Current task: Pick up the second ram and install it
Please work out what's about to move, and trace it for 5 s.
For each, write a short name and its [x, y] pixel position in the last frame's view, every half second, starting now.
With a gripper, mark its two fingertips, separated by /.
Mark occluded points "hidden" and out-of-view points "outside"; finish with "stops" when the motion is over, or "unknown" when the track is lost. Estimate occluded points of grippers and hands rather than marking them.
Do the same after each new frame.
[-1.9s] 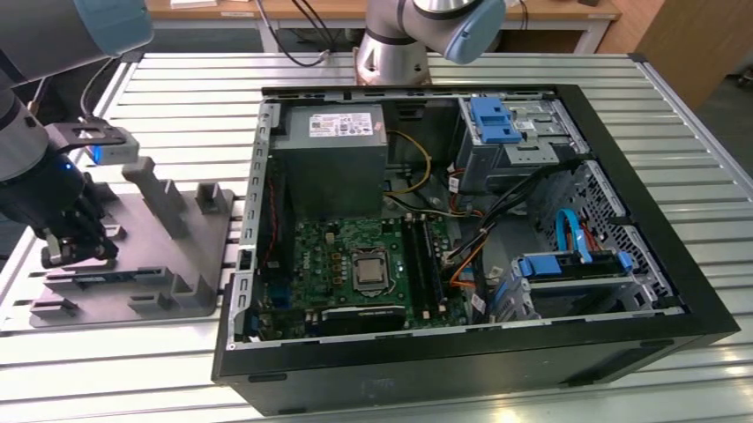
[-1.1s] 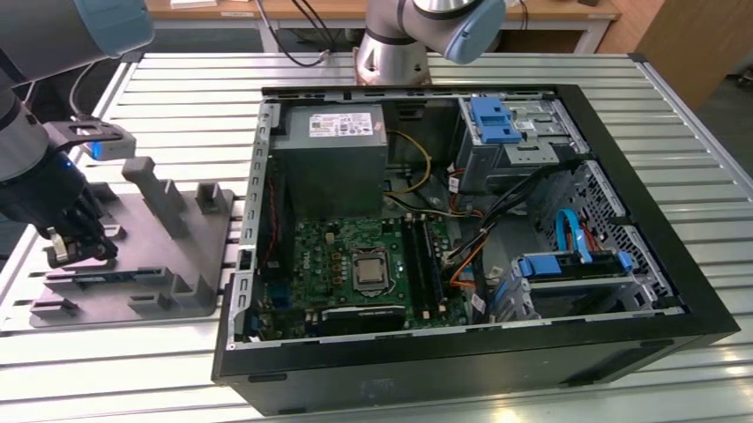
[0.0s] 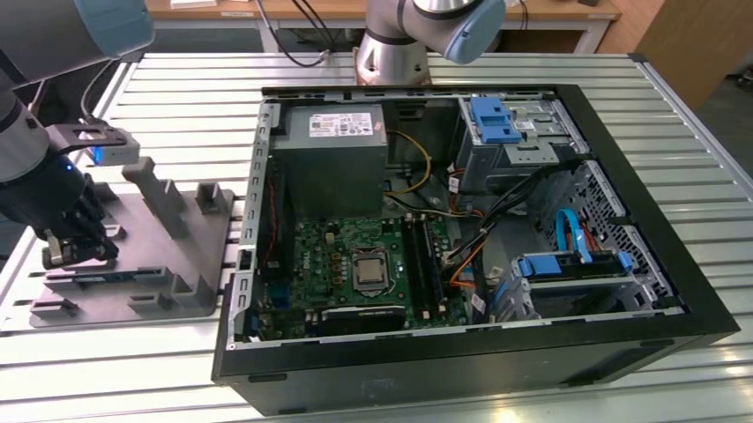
gripper: [112, 268]/[112, 268] [113, 268]/[113, 269] [114, 269]/[114, 269] [114, 269]/[114, 269] [114, 269]/[114, 269] [116, 266]/[114, 272] [117, 262]/[112, 276] [114, 271]/[108, 286] [111, 279]/[105, 294] stops

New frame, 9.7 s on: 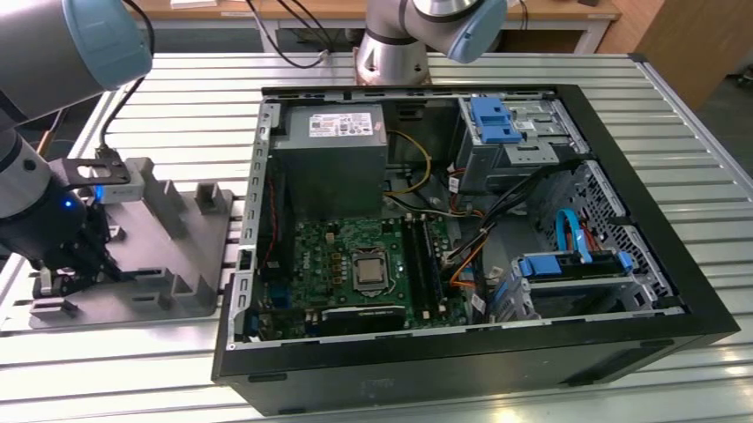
green RAM stick: [111, 278] [111, 278] [107, 274] [101, 268] [95, 263] [91, 259] [87, 255] [83, 251] [80, 248] [77, 244] [74, 241]
gripper: [115, 289]/[114, 292] [115, 289]/[114, 292] [110, 285]/[109, 288] [103, 280]/[103, 283] [98, 275]/[97, 278] [94, 272]/[93, 275] [89, 268]/[88, 271] [86, 265]/[85, 268] [82, 262]/[80, 265] [78, 259]/[77, 262] [74, 256]/[73, 259]

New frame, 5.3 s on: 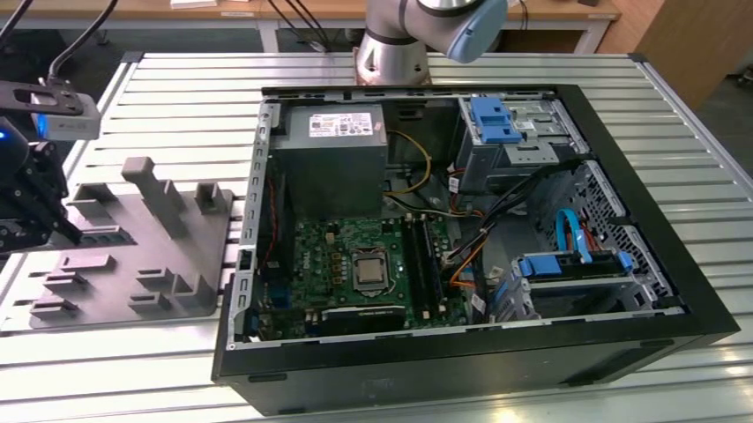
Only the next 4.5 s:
green RAM stick: [72, 240] [69, 237] [67, 236] [64, 234] [61, 231] [58, 229] [55, 226] [52, 223] [48, 219] [45, 215]
gripper: [73, 254]/[71, 258] [70, 253]/[69, 256] [67, 250]/[66, 253] [65, 248]/[63, 251] [62, 246]/[61, 249] [59, 243]/[57, 246] [55, 240]/[54, 244] [51, 237]/[49, 240] [47, 233]/[45, 236] [42, 230]/[41, 233]

